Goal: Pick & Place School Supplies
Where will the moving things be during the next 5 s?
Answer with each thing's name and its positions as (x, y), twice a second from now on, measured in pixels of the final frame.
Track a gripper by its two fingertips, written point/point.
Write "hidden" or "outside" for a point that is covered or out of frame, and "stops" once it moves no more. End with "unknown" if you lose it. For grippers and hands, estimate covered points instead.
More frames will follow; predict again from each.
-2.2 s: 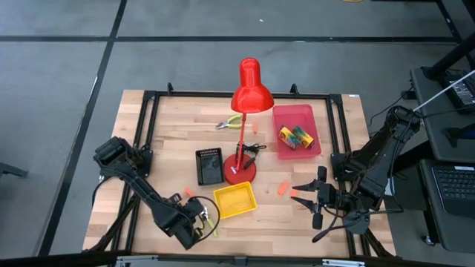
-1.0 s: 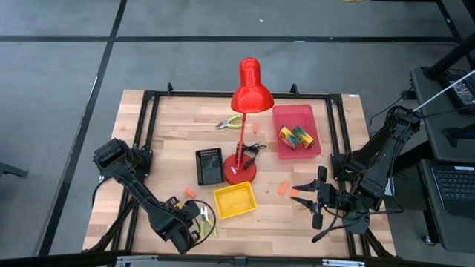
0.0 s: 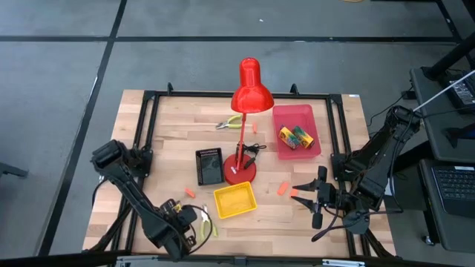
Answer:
yellow crayon box: (178, 214) (178, 214) (180, 214) (180, 214) (165, 214) (165, 215) (180, 212) (193, 215) stops
robot's left gripper: (187, 223)/(187, 223) (185, 224)/(185, 224) (194, 220)/(194, 220) (191, 214)/(191, 214) (171, 219)/(171, 219) (150, 220)/(150, 220) (168, 213)/(168, 213) (184, 213)/(184, 213) (186, 214)/(186, 214) (188, 216)/(188, 216) (188, 218)/(188, 218)
robot's right gripper: (291, 196)/(293, 188) (291, 197)/(293, 188) (291, 197)/(292, 188) (291, 197)/(292, 188) (290, 198)/(292, 189) (290, 198)/(292, 189) (291, 198)/(292, 190) (282, 201)/(284, 193) (277, 204)/(279, 196) stops

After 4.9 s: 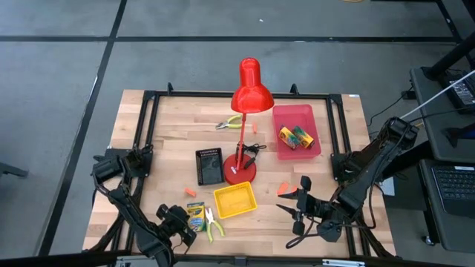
yellow crayon box: (196, 217) (190, 217) (188, 217) (189, 217) (191, 217) (191, 217) (193, 214) (199, 206) stops
robot's left gripper: (188, 217)/(188, 217) (183, 219)/(183, 219) (177, 214)/(177, 214) (174, 212)/(181, 217) (177, 217)/(184, 221) (178, 212)/(183, 215) (182, 220)/(187, 222) (188, 207)/(191, 209) (192, 205)/(193, 206) (192, 198)/(197, 201) (194, 198)/(198, 200)

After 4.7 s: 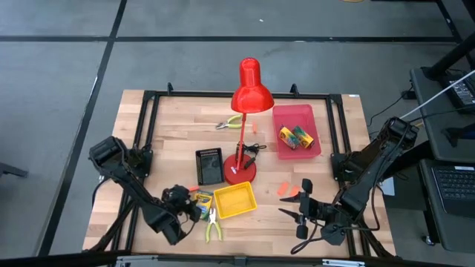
yellow crayon box: (202, 205) (203, 205) (203, 205) (204, 205) (206, 205) (207, 206) (213, 203) (227, 203) (242, 207) (245, 206) (251, 198)
robot's left gripper: (191, 196)/(198, 200) (196, 198)/(197, 199) (196, 198)/(198, 199) (197, 195)/(203, 199) (203, 198)/(203, 198) (203, 199)/(203, 199) (205, 192)/(205, 192) (221, 196)/(221, 196) (239, 202)/(239, 202) (241, 198)/(241, 198) (242, 199)/(242, 199)
robot's right gripper: (279, 208)/(280, 200) (279, 208)/(280, 199) (279, 208)/(280, 199) (279, 208)/(280, 199) (280, 207)/(282, 198) (280, 207)/(282, 198) (281, 208)/(283, 200) (274, 206)/(276, 197) (264, 202)/(266, 193) (260, 207)/(261, 199) (258, 207)/(258, 202)

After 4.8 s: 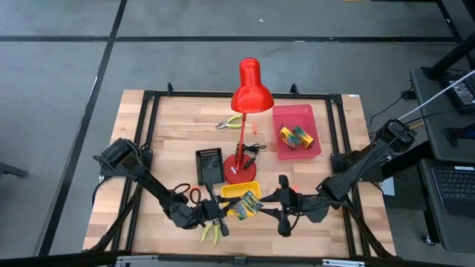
yellow crayon box: (246, 205) (258, 187) (270, 168) (280, 151) (289, 137) (298, 122) (302, 119) stops
robot's left gripper: (242, 198)/(242, 198) (242, 199)/(242, 199) (225, 195)/(229, 204) (221, 197)/(226, 205) (221, 199)/(226, 206) (222, 199)/(226, 206) (221, 194)/(225, 201) (226, 187)/(230, 193) (231, 214)/(232, 218) (205, 171)/(206, 174) (181, 183)/(183, 189)
robot's right gripper: (258, 209)/(258, 201) (258, 205)/(258, 205) (261, 194)/(261, 194) (293, 145)/(293, 145) (303, 119)/(303, 119) (306, 119)/(306, 119) (294, 125)/(300, 123) (275, 145)/(281, 138) (273, 201)/(271, 191) (289, 221)/(284, 210) (302, 225)/(298, 214)

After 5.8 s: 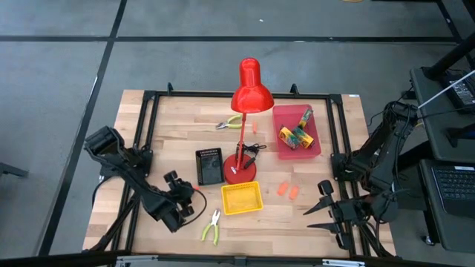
orange eraser: (193, 188) (194, 190) (199, 198) hidden hidden (210, 175) stops
robot's left gripper: (190, 184)/(193, 192) (193, 186)/(194, 190) (200, 198)/(200, 199) (215, 163)/(215, 164) (210, 155)/(212, 157) (210, 165)/(215, 171) (207, 199)/(210, 208) (208, 202)/(211, 211) (209, 204)/(212, 213) stops
robot's right gripper: (307, 227)/(304, 215) (308, 226)/(304, 215) (307, 228)/(303, 216) (306, 227)/(303, 216) (303, 220)/(301, 209) (302, 215)/(301, 205) (301, 218)/(301, 211) (290, 204)/(291, 197) (294, 193)/(296, 187) (296, 194)/(298, 188) (302, 206)/(304, 200)

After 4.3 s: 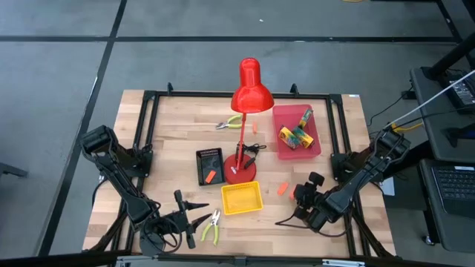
orange eraser: (294, 192) (291, 195) (290, 195) (289, 196) (287, 199) (285, 202) (270, 212) (244, 229) (235, 236) stops
robot's left gripper: (209, 205)/(212, 214) (210, 205)/(212, 214) (210, 207)/(212, 215) (211, 202)/(214, 211) (211, 202)/(214, 211) (211, 210)/(213, 219) (203, 214)/(205, 223) (218, 233)/(216, 244) (226, 228)/(223, 244) (233, 228)/(229, 241) (231, 235)/(230, 236)
robot's right gripper: (295, 193)/(298, 187) (299, 201)/(302, 195) (293, 204)/(296, 198) (288, 196)/(292, 193) (289, 194)/(294, 190) (286, 197)/(292, 194) (275, 212)/(276, 211) (242, 232)/(242, 230) (234, 240)/(234, 237) (232, 238)/(232, 235) (231, 237)/(231, 235)

